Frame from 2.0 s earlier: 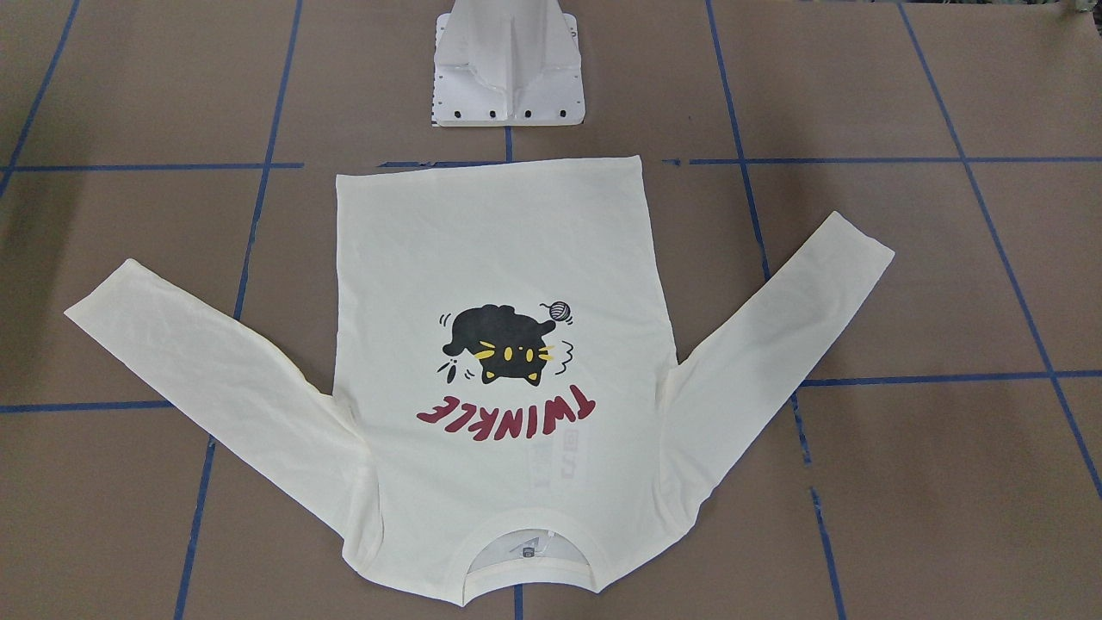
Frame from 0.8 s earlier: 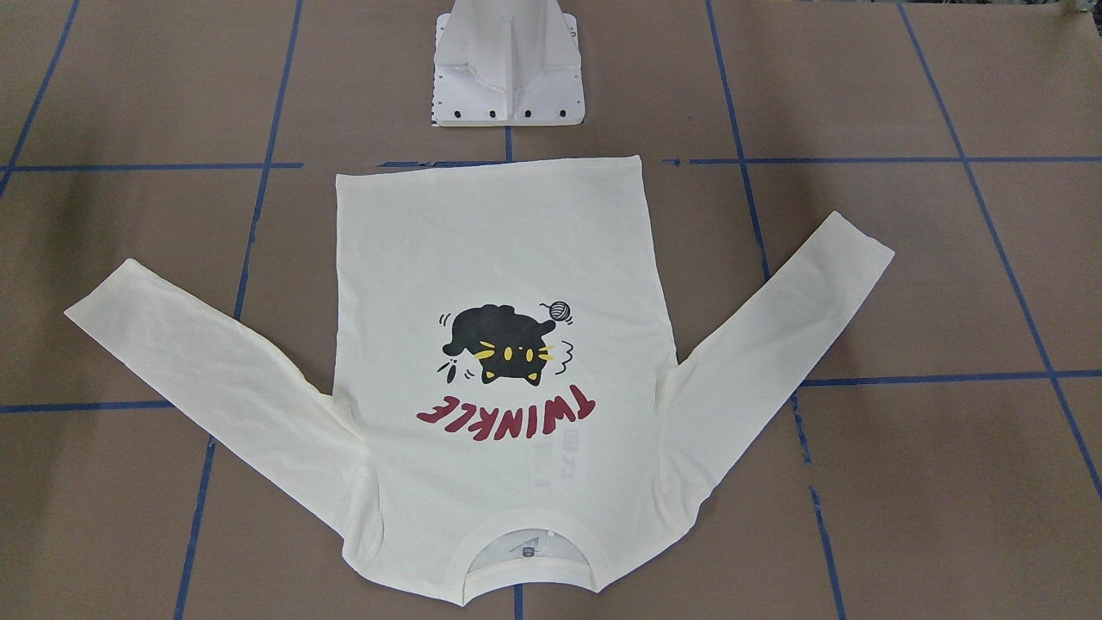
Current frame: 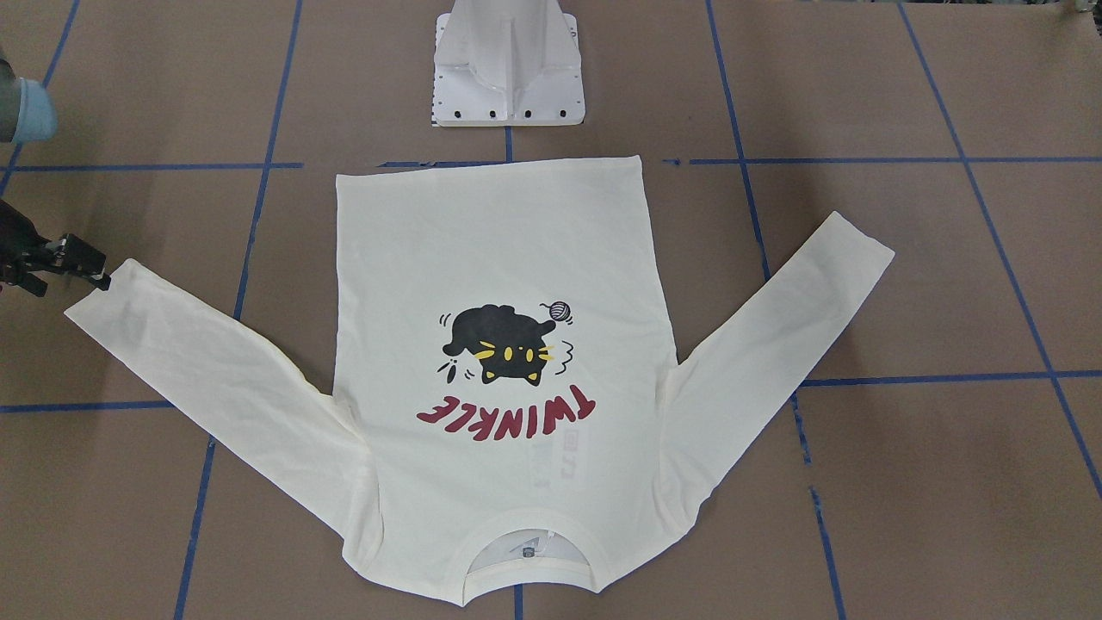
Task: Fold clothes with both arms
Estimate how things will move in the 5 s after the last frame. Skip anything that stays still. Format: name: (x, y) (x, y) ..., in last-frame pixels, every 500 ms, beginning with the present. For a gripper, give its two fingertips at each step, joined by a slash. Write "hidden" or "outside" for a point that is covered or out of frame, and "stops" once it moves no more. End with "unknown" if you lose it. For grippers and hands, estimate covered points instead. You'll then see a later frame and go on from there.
white long-sleeve shirt with cat print: (499, 372) (499, 372) (499, 372) (500, 372) (502, 373) (504, 373) (512, 374) (526, 375) (540, 375) stops
robot's right gripper: (107, 287)/(48, 293) (119, 290)/(60, 297) (129, 288)/(70, 294) (126, 289)/(74, 294) (110, 295)/(103, 296) (127, 307)/(126, 307) (189, 329)/(187, 329) (319, 400)/(317, 400) (538, 417)/(537, 418) (630, 386)/(628, 387) (661, 372)/(660, 373)

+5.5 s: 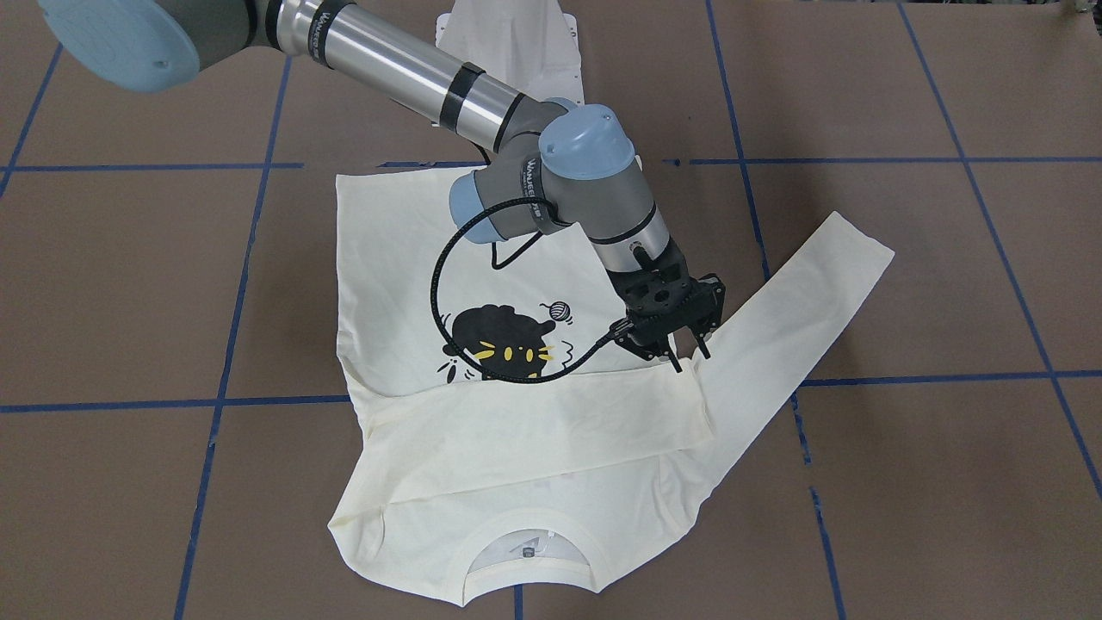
robot's left gripper: outside outside (1097, 282)/(1039, 284) (959, 237)/(913, 247) (883, 225)/(843, 242) (876, 227)/(838, 248) (886, 227)/(848, 249) (883, 227)/(846, 249) (872, 235)/(849, 249) (853, 242)/(852, 242) (836, 236)/(835, 236)
robot's right gripper: (704, 358)/(682, 368) (722, 343)/(655, 366) (583, 343)/(511, 349) (359, 332)/(281, 340) (257, 302)/(180, 315) (249, 297)/(173, 310) stops

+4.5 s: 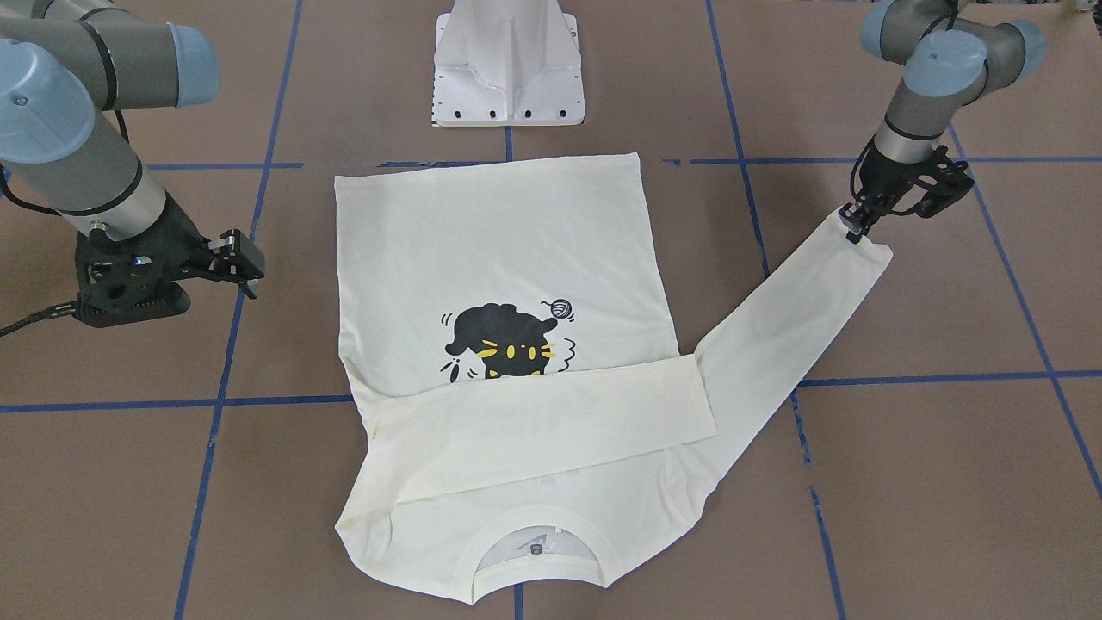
white long-sleeve shirt with cat print: (546, 374) (541, 376) (536, 378) (531, 379) (526, 379) stops
robot's left gripper: (853, 242)/(852, 242) (836, 236)/(835, 236) (824, 287)/(823, 287) (713, 358)/(711, 359) (563, 395)/(562, 395) (505, 385)/(503, 385) (541, 362)/(540, 362) (493, 378)/(491, 378) (419, 421)/(406, 424) (460, 407)/(393, 413) (559, 359)/(493, 361)
robot's right gripper: (253, 294)/(176, 307) (247, 294)/(169, 306) (200, 279)/(123, 287) (143, 272)/(66, 277) (127, 276)/(50, 278) (127, 277)/(49, 280) (129, 279)/(51, 282) (129, 279)/(52, 282) (130, 280)/(53, 282) (137, 277)/(61, 282) (200, 273)/(133, 275)

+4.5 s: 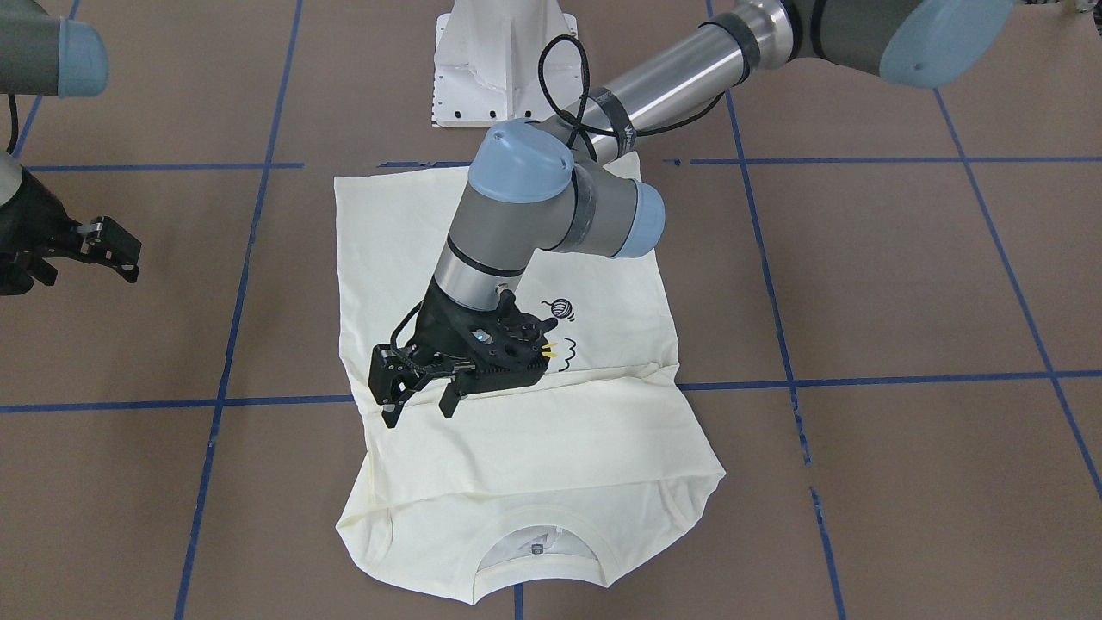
robot's left gripper: (460, 407)/(393, 413) (559, 359)/(493, 361) (668, 265)/(601, 259) (683, 225)/(616, 216) stops
robot's right gripper: (137, 277)/(61, 282) (200, 273)/(133, 275) (306, 230)/(247, 229) (373, 194)/(319, 191) (372, 196)/(319, 193) (363, 201)/(311, 196) (364, 199)/(315, 195) (368, 192)/(323, 189) (362, 190)/(333, 188) stops

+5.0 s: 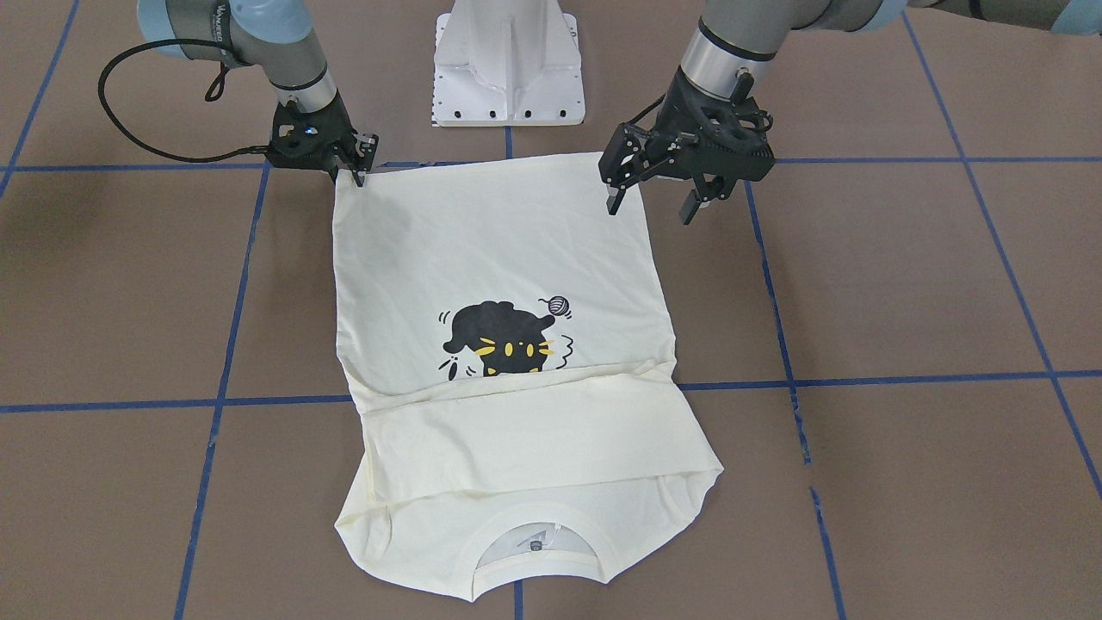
robot's left gripper: (680, 222)/(612, 213) (679, 223)/(612, 213) (679, 224)/(612, 214) (679, 225)/(612, 216) (658, 208)/(598, 206) (627, 161)/(578, 172) (637, 146)/(591, 161) (642, 155)/(598, 170) (642, 162)/(604, 175) stops
robot's right gripper: (362, 185)/(340, 184) (361, 185)/(343, 184) (361, 185)/(344, 184) (354, 183)/(353, 183) (354, 185)/(353, 184) (359, 179)/(358, 179) stops

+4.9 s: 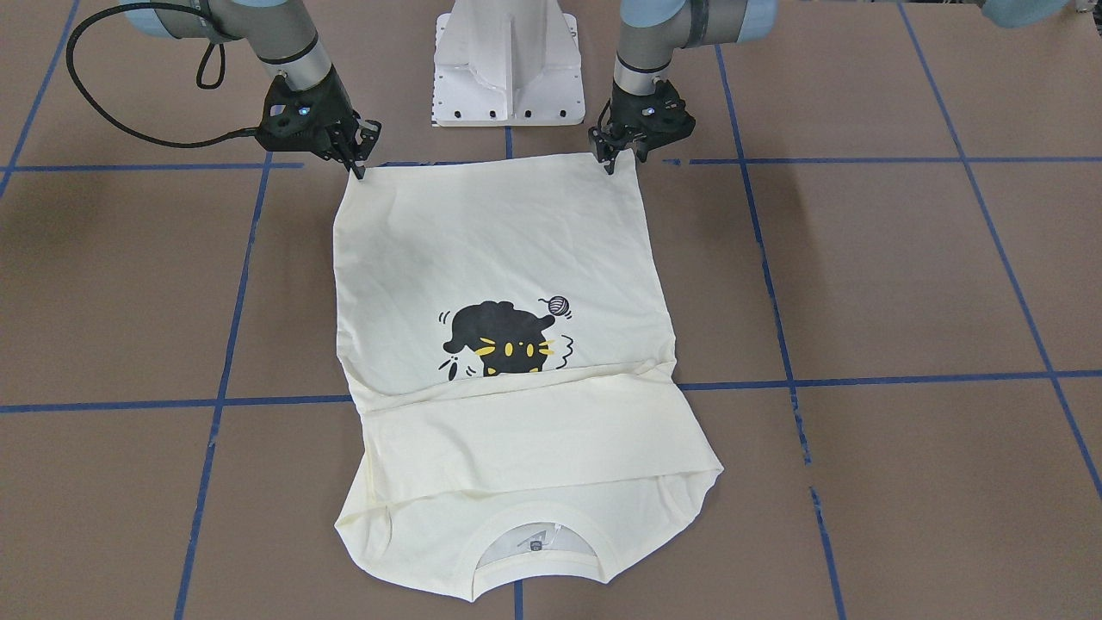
white long-sleeve shirt with cat print: (515, 375) (515, 375) (515, 374) (515, 374) (514, 320) (513, 272) (516, 291) (519, 311) (521, 335) (521, 349) (520, 353)
robot's left gripper: (639, 163)/(608, 174) (629, 165)/(614, 170) (626, 165)/(615, 169) (622, 156)/(620, 157) (626, 116)/(624, 117) (629, 69)/(627, 69) (630, 76)/(627, 76) (663, 151)/(660, 151) (687, 227)/(685, 228) (713, 301)/(710, 302) (707, 370)/(704, 370)
robot's right gripper: (361, 178)/(359, 178) (360, 179)/(359, 179) (360, 179)/(358, 179) (361, 173)/(360, 173) (359, 135)/(358, 135) (362, 67)/(361, 67) (359, 99)/(357, 100) (357, 202)/(356, 201) (339, 299)/(338, 298) (343, 372)/(341, 372) (342, 425)/(341, 425)

